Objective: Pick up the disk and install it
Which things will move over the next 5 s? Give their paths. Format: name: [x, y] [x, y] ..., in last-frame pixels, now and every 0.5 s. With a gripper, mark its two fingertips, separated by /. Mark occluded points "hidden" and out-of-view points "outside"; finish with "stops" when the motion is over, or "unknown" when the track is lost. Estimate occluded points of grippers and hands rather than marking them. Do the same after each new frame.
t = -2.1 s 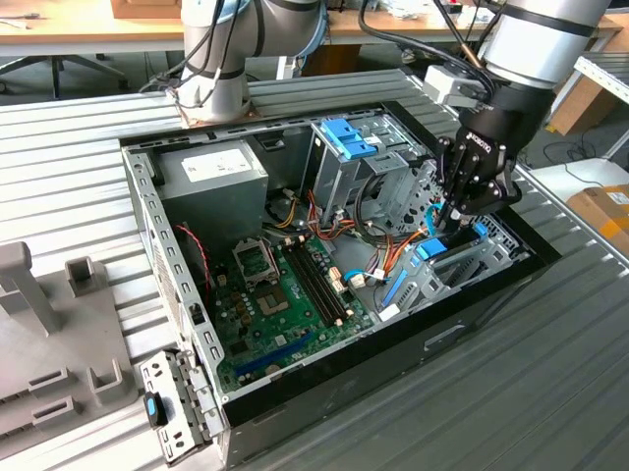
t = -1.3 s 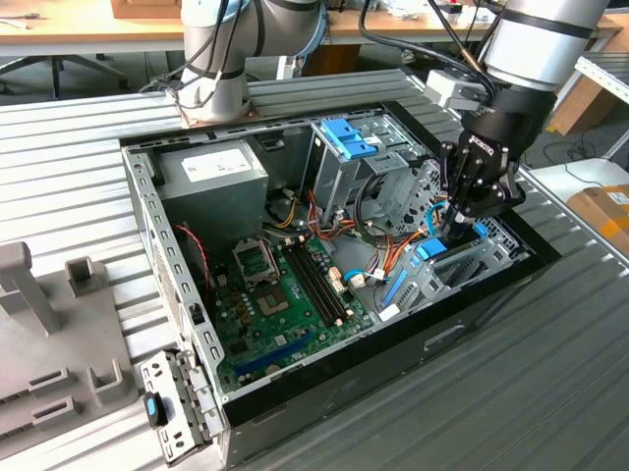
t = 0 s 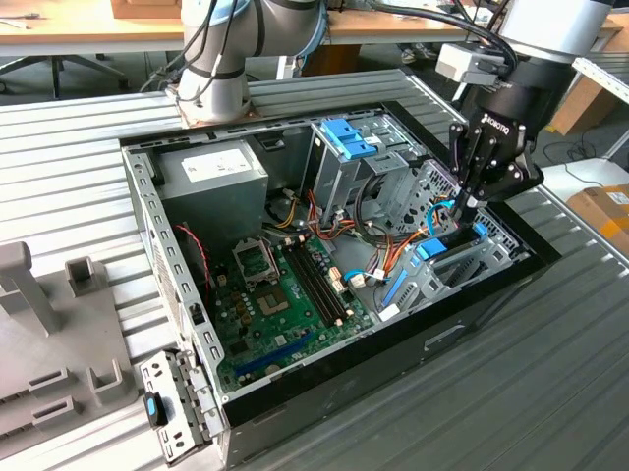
gripper: [461, 216]/[463, 219] [465, 215]/[468, 218] [466, 210]/[469, 213] [462, 207]/[465, 210] [457, 203]/[468, 213] [451, 194]/[473, 217] [449, 189]/[475, 216] [450, 191]/[475, 218] [452, 194]/[478, 221] [455, 198]/[481, 225] [456, 202]/[483, 228]

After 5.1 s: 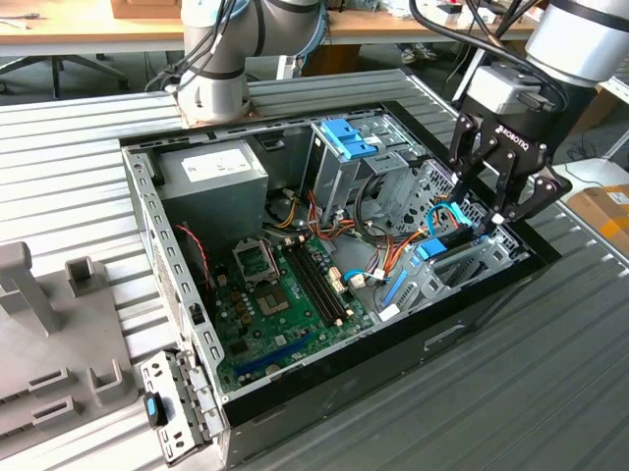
gripper: [456, 202]/[483, 229] [457, 202]/[483, 229] [454, 196]/[487, 231] [455, 199]/[484, 230] [460, 208]/[475, 224] [467, 216]/[467, 216] [467, 215]/[467, 216] [466, 215]/[467, 215] [466, 215]/[466, 215] [462, 212]/[462, 212] [453, 207]/[453, 207]

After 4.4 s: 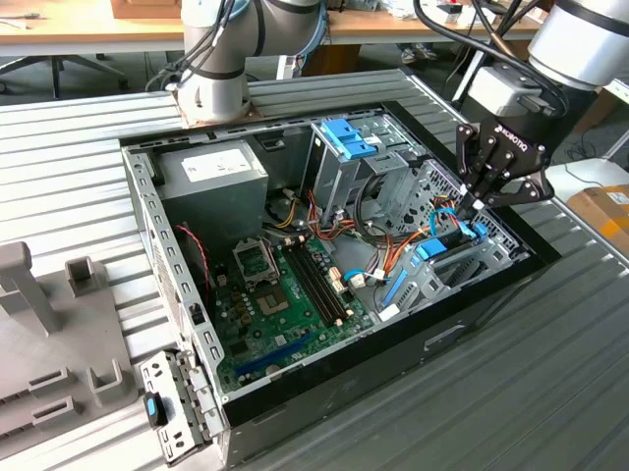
blue SATA cable: [447, 218] [442, 216] [437, 214] [433, 212] [436, 214] [441, 217] [439, 220] [440, 216] stops
gripper: [464, 213]/[464, 213] [454, 208]/[454, 208] [445, 203]/[445, 204] [437, 198]/[438, 199] [435, 195]/[440, 201] [430, 190]/[444, 206] [423, 191]/[439, 209] [410, 195]/[425, 213] [407, 196]/[422, 214] [412, 198]/[428, 217] [421, 201]/[437, 220]

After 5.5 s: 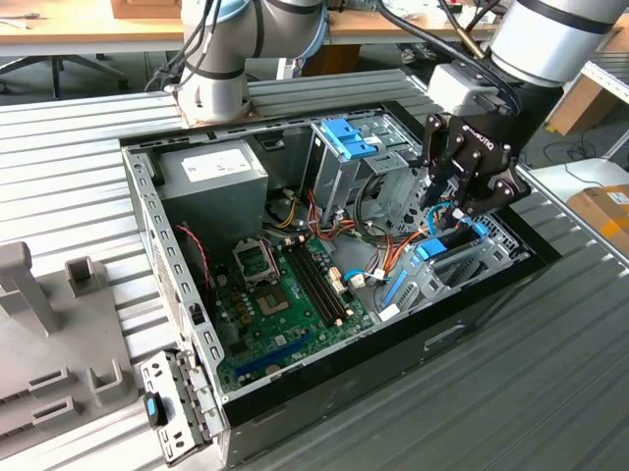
gripper: [430, 204]/[446, 223] [438, 201]/[455, 220] [443, 200]/[461, 219] [449, 206]/[466, 226] [451, 210]/[468, 230] [456, 209]/[473, 229] [462, 214]/[480, 235] [464, 219]/[482, 240] [464, 219]/[482, 240] [464, 219]/[482, 240] [460, 211]/[489, 245]

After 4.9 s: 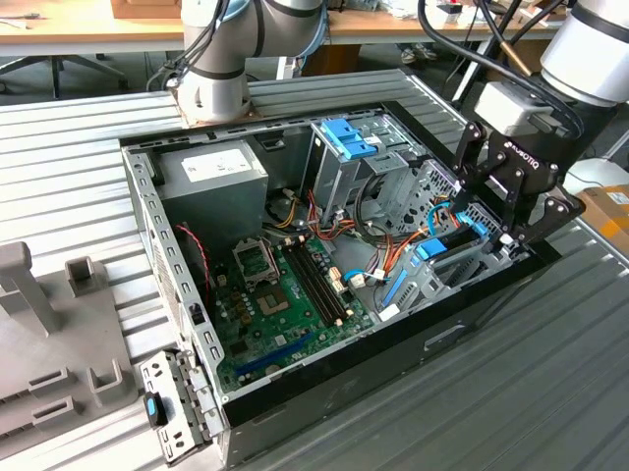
gripper: [460, 213]/[488, 245] [459, 210]/[490, 246] [463, 218]/[483, 242] [465, 222]/[479, 238] [459, 215]/[471, 232] [457, 218]/[470, 234] [461, 224]/[465, 229] stops

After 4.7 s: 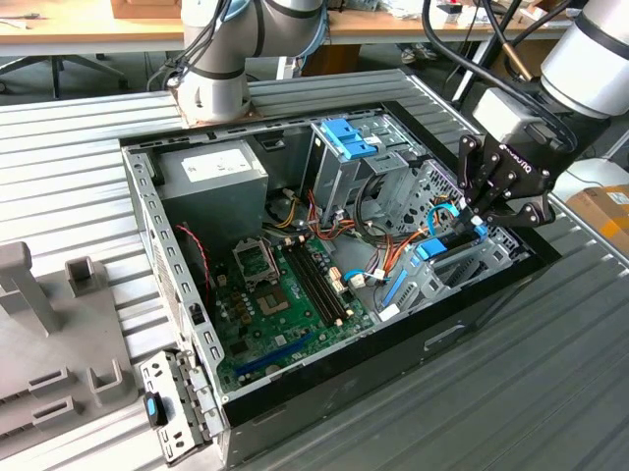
gripper: [462, 226]/[462, 226] [459, 221]/[466, 230] [462, 216]/[469, 225] [465, 218]/[472, 228] [468, 221]/[475, 231] [470, 230]/[476, 240] [471, 226]/[477, 237] [465, 213]/[470, 224] [469, 217]/[474, 228] [465, 215]/[470, 226] [465, 221]/[470, 232]

